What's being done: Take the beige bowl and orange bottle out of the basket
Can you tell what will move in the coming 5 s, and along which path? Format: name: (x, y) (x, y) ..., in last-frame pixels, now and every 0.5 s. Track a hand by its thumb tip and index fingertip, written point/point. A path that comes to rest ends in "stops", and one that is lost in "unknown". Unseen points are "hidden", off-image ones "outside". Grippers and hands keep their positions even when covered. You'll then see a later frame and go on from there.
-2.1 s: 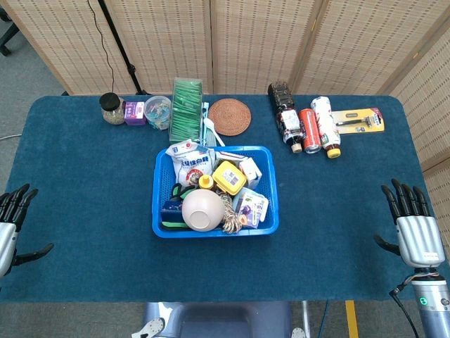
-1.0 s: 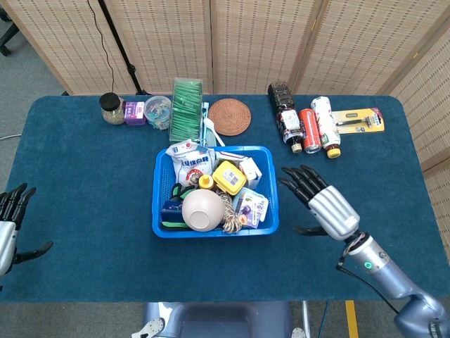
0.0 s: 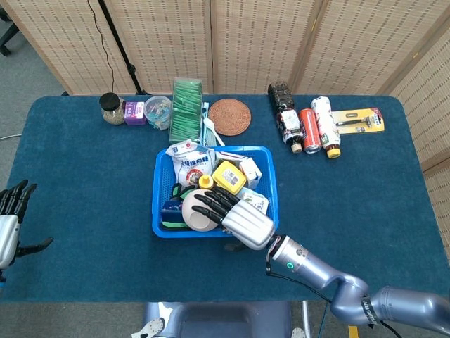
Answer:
beige bowl: (203, 210) (203, 210) (203, 210) (203, 210) (202, 209) (206, 204) (228, 185) (272, 165) (313, 164) (319, 180) (317, 193)
left robot hand: (53, 238)/(37, 184) (55, 243)/(41, 188) (55, 247)/(40, 192) (52, 246)/(36, 192) (51, 245)/(34, 190) (51, 245)/(34, 190) (52, 245)/(36, 190) (54, 246)/(40, 191) stops
right robot hand: (224, 246)/(192, 207) (212, 244)/(178, 204) (209, 237)/(176, 197) (207, 233)/(178, 198) (203, 232)/(181, 204) (202, 227)/(186, 204) (222, 207)/(212, 185) (263, 184)/(258, 163) (303, 179)/(302, 159) (310, 192)/(307, 171) (310, 201)/(305, 171)

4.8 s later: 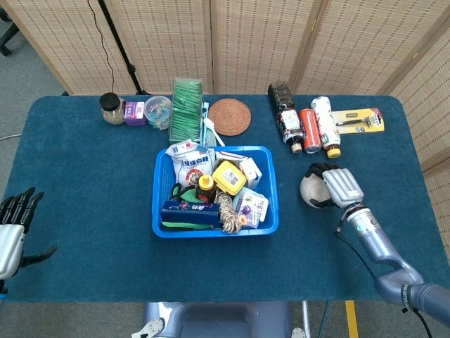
beige bowl: (319, 190) (315, 197) stops
amber bottle with orange cap: (205, 192) (205, 192) (205, 192) (205, 192) (205, 192) (205, 192) (206, 193) (207, 192) (209, 184) (229, 151) (290, 132)
left robot hand: (56, 246)/(44, 192) (55, 246)/(41, 192) (54, 246)/(40, 192) (52, 246)/(37, 191) (51, 245)/(35, 190) (49, 243)/(32, 188) (48, 243)/(31, 188) (48, 243)/(32, 188) (50, 244)/(34, 189) (53, 246)/(39, 191) (54, 246)/(41, 192)
right robot hand: (310, 201)/(306, 176) (310, 201)/(304, 163) (288, 197)/(278, 150) (243, 202)/(223, 151) (220, 202)/(197, 156) (213, 199)/(193, 163) (210, 197)/(197, 171) (210, 196)/(202, 177) (213, 189)/(208, 170) (235, 159)/(233, 139) (293, 139)/(295, 118)

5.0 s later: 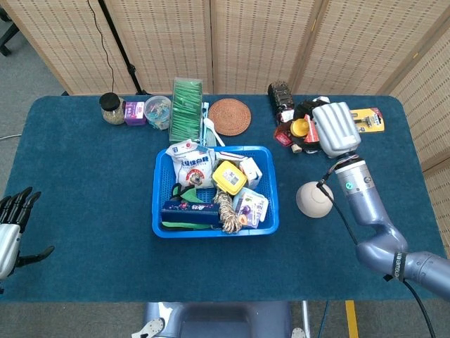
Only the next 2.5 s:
amber bottle with orange cap: (290, 132) (301, 141) (296, 147) (292, 153) (288, 155) (285, 156)
right robot hand: (293, 139)/(295, 118) (302, 144)/(304, 125) (295, 149)/(297, 131) (293, 153)/(293, 135) (299, 148)/(293, 126) (302, 144)/(292, 120)

